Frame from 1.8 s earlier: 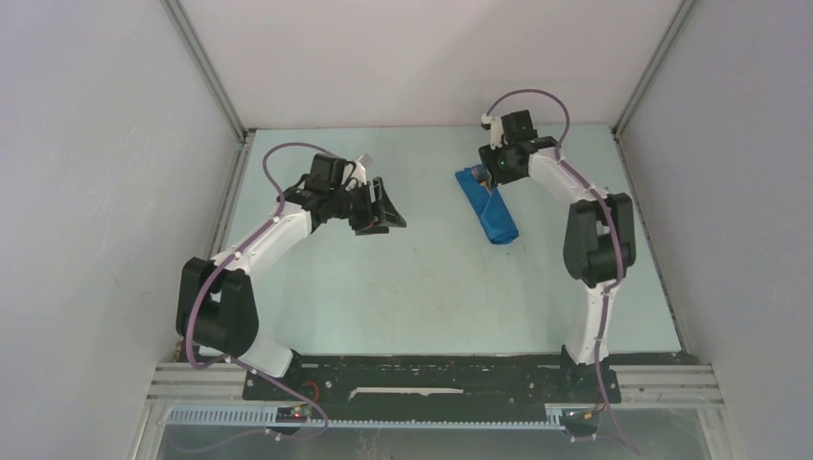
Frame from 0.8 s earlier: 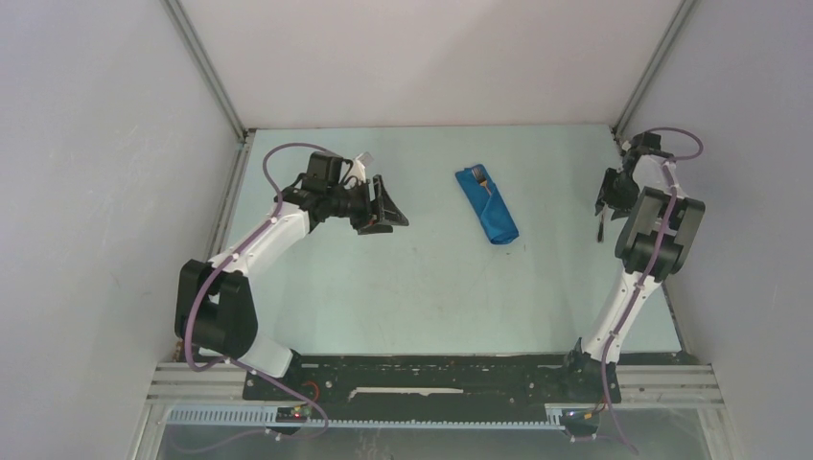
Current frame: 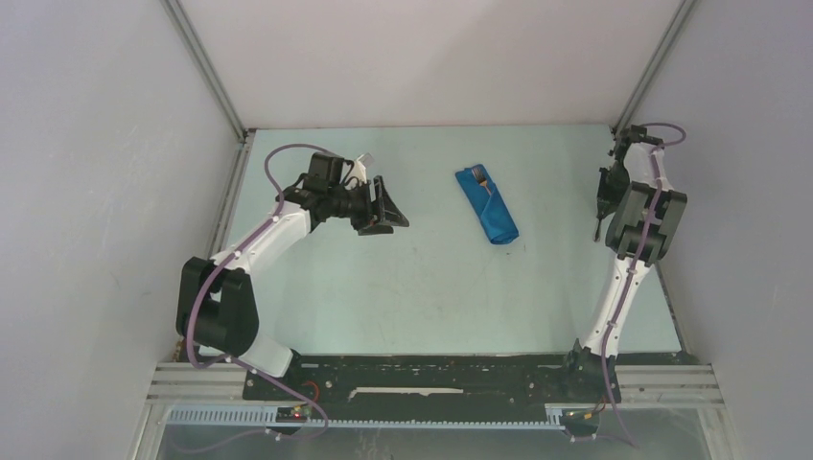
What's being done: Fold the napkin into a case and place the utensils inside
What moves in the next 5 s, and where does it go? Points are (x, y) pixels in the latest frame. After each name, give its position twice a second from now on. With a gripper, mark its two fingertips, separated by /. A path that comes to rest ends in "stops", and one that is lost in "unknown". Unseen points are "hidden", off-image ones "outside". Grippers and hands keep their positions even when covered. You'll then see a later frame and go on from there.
silver table knife: (602, 215) (597, 224) (598, 225) (598, 225) (596, 224) (595, 227) (580, 220) stops
robot's right gripper: (601, 217)/(601, 217) (597, 226)/(597, 226) (589, 223)/(601, 226) (584, 226)/(603, 232) (593, 232)/(593, 232) (591, 233)/(591, 233) (571, 219)/(571, 219) (557, 195)/(560, 196) (560, 209)/(579, 219) (563, 224)/(578, 232) (572, 228)/(572, 228)

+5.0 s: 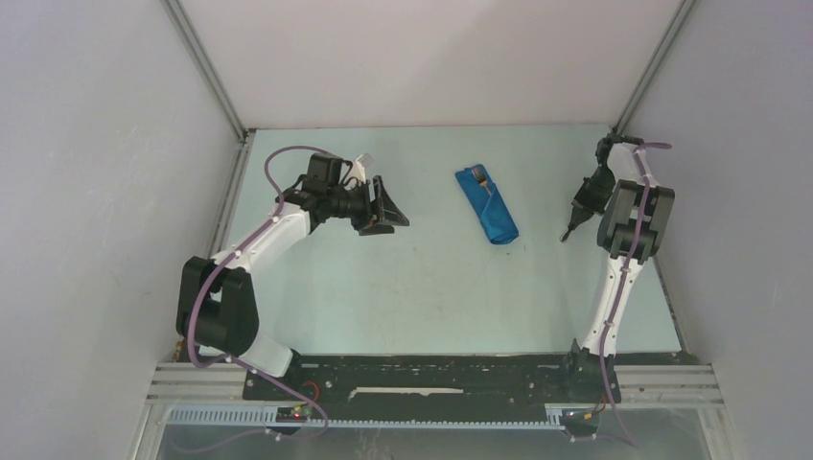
silver table knife: (577, 217) (570, 214) (549, 196) (492, 155) (477, 165) (475, 174) (475, 184) (476, 191) stops
robot's right gripper: (572, 228)/(572, 228) (568, 235)/(568, 235) (545, 208)/(545, 208) (493, 165)/(493, 165) (479, 180)/(479, 180) (478, 185)/(478, 185) (480, 193)/(480, 193) (479, 204)/(486, 201) (472, 188)/(479, 185) (472, 196)/(478, 193) (475, 195)/(478, 193)

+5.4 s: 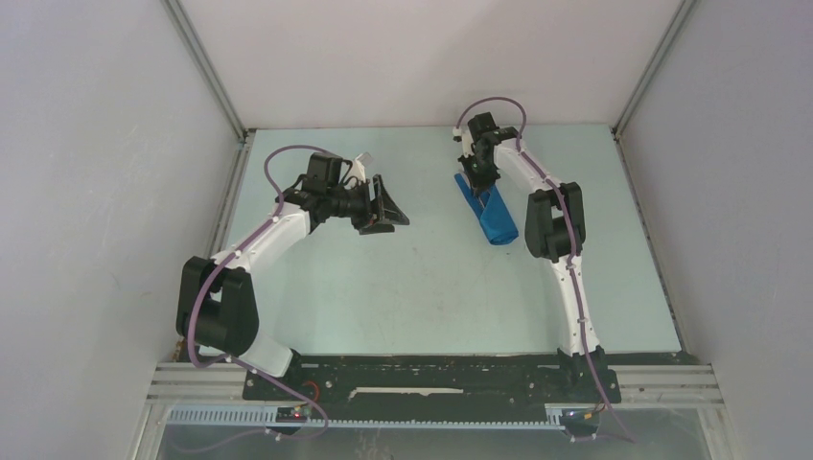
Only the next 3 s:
robot's left gripper: (395, 228)/(408, 221) (395, 228)/(408, 221) (395, 228)/(408, 221) (395, 228)/(408, 221) (392, 225)/(406, 218) (354, 167)/(378, 173) (256, 149)/(280, 161)
robot's right gripper: (476, 194)/(477, 194) (478, 196)/(479, 196) (482, 203)/(483, 203) (481, 204)/(486, 202) (477, 183)/(496, 178) (563, 215)/(605, 205) (649, 252)/(698, 238)

